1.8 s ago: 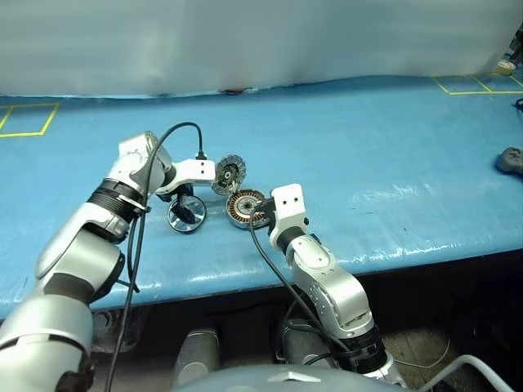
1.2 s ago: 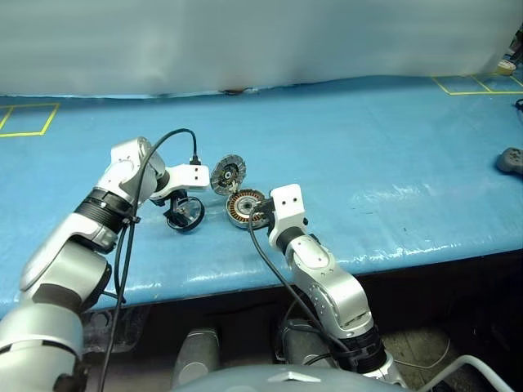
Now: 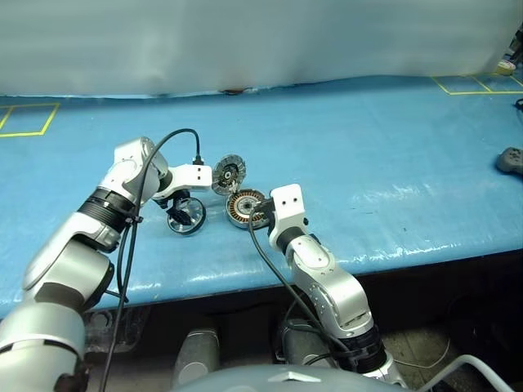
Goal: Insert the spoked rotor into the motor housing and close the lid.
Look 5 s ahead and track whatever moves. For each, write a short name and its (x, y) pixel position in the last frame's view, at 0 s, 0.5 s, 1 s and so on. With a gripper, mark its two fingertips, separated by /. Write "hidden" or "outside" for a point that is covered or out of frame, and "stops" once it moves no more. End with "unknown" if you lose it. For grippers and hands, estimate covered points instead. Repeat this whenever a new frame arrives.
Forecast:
spoked metal rotor: (186, 216) (174, 207) (202, 196) (224, 190) (233, 194) (247, 185) (242, 193) (240, 197) (243, 199) (243, 201) (244, 204)
left gripper: (190, 224)/(192, 218) (177, 216)/(180, 209) (203, 206)/(207, 192) (226, 201)/(230, 183) (235, 204)/(239, 186) (250, 197)/(248, 179) (245, 204)/(244, 185) (244, 207)/(242, 189) (245, 210)/(244, 191) (246, 211)/(244, 192) (247, 214)/(246, 195)
right gripper: (251, 209)/(253, 206) (251, 210)/(253, 207) (252, 211)/(255, 208) (253, 213)/(256, 210) (255, 214)/(257, 211) (258, 216)/(261, 212) (262, 216)/(265, 212) (267, 217)/(270, 215) (286, 219)/(288, 216) (270, 226)/(272, 223) (269, 222)/(271, 219)

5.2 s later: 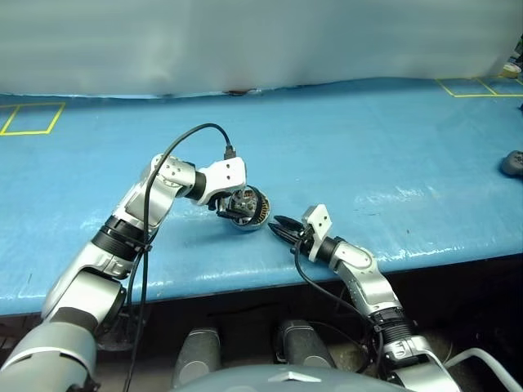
spoked metal rotor: (244, 205) (246, 200) (249, 195) (248, 200) (248, 203) stops
left gripper: (247, 216)/(246, 197) (248, 209)/(250, 192) (251, 204)/(256, 187) (249, 209)/(256, 192) (248, 212)/(256, 195) (249, 213)/(259, 196) stops
right gripper: (268, 223)/(274, 216) (265, 229)/(277, 215) (262, 232)/(279, 215) stops

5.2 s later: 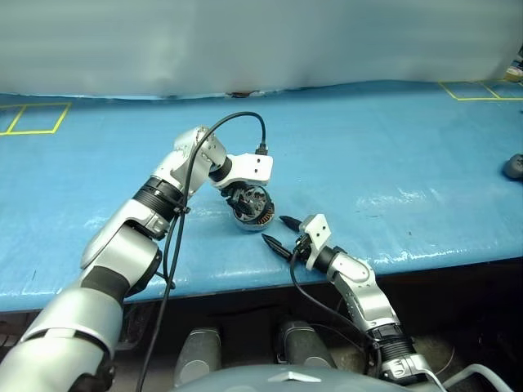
spoked metal rotor: (251, 203) (263, 191) (248, 174) (218, 185) (189, 212) (195, 222) stops
left gripper: (251, 213)/(261, 197) (264, 201)/(272, 182) (247, 184)/(255, 161) (217, 195)/(225, 163) (191, 221)/(195, 194) (187, 218)/(190, 187) (194, 220)/(205, 188) (195, 221)/(204, 200) (196, 222)/(202, 205) (197, 222)/(201, 207) (198, 224)/(202, 210)
right gripper: (261, 234)/(279, 216) (260, 234)/(278, 216) (259, 235)/(277, 217) (257, 238)/(274, 219) (253, 242)/(270, 224) stops

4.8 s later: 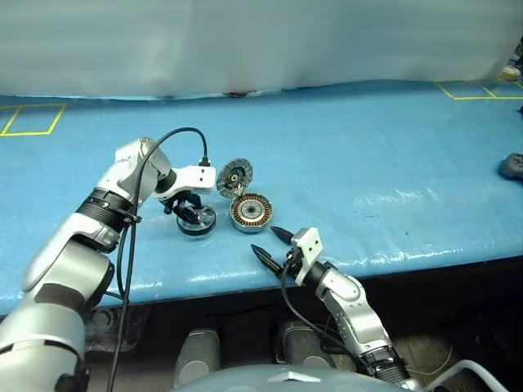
spoked metal rotor: (196, 220) (195, 221) (195, 222) (194, 223) (193, 223) (193, 221) (196, 219) (195, 221) (224, 212) (253, 196) (249, 196)
left gripper: (199, 223)/(203, 209) (198, 226)/(202, 211) (197, 230)/(201, 212) (195, 231)/(200, 213) (194, 231)/(198, 213) (194, 230)/(198, 212) (196, 226)/(201, 209) (195, 227)/(200, 211) (221, 218)/(226, 201) (248, 204)/(252, 187) (246, 204)/(250, 189)
right gripper: (250, 244)/(269, 227) (250, 245)/(269, 227) (250, 245)/(269, 227) (250, 245)/(269, 227) (250, 245)/(269, 227) (249, 245)/(268, 227) (249, 245)/(268, 227) (249, 245)/(268, 227) (248, 246)/(266, 228) (250, 249)/(268, 229) (261, 246)/(279, 227)

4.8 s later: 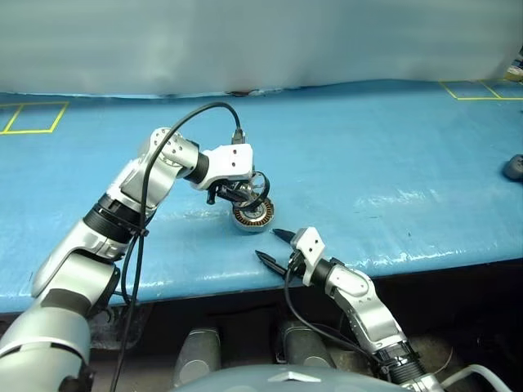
spoked metal rotor: (251, 191) (247, 203) (252, 206) (253, 202) (251, 207) (250, 207) (248, 208) (250, 211) stops
left gripper: (248, 199)/(251, 185) (244, 212)/(248, 196) (249, 213)/(254, 198) (250, 209)/(255, 194) (247, 213)/(253, 198) (245, 213)/(252, 199) (244, 214)/(251, 200) (238, 220)/(255, 190) (252, 213)/(262, 180) (258, 202)/(257, 193) (250, 212)/(249, 209)
right gripper: (255, 251)/(272, 229) (269, 238)/(289, 223) (268, 239)/(288, 224) (267, 241)/(287, 225) (266, 242)/(286, 226) (265, 242)/(286, 226) stops

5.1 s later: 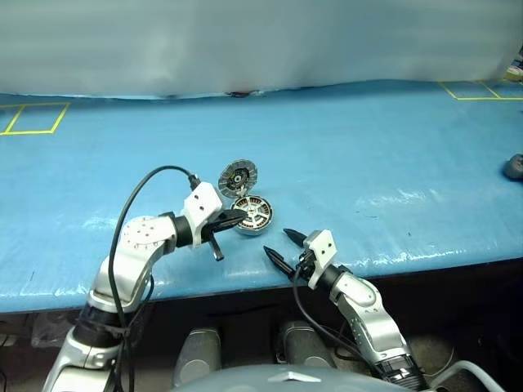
left gripper: (248, 216)/(247, 212) (251, 224)/(249, 220) (246, 234)/(244, 230) (245, 237)/(244, 234) (245, 240)/(243, 237) (244, 243)/(242, 240) (243, 246)/(241, 243) (245, 245)/(243, 242) (239, 238)/(238, 236) (214, 209)/(213, 205) (190, 175)/(190, 171)
right gripper: (263, 246)/(283, 229) (266, 249)/(286, 233) (273, 240)/(285, 233) (278, 205)/(280, 202) (266, 203)/(269, 199) (256, 207)/(258, 204) (245, 212)/(248, 208) (244, 202)/(246, 199) (243, 203)/(245, 200) (253, 224)/(255, 221) (261, 229)/(264, 227)

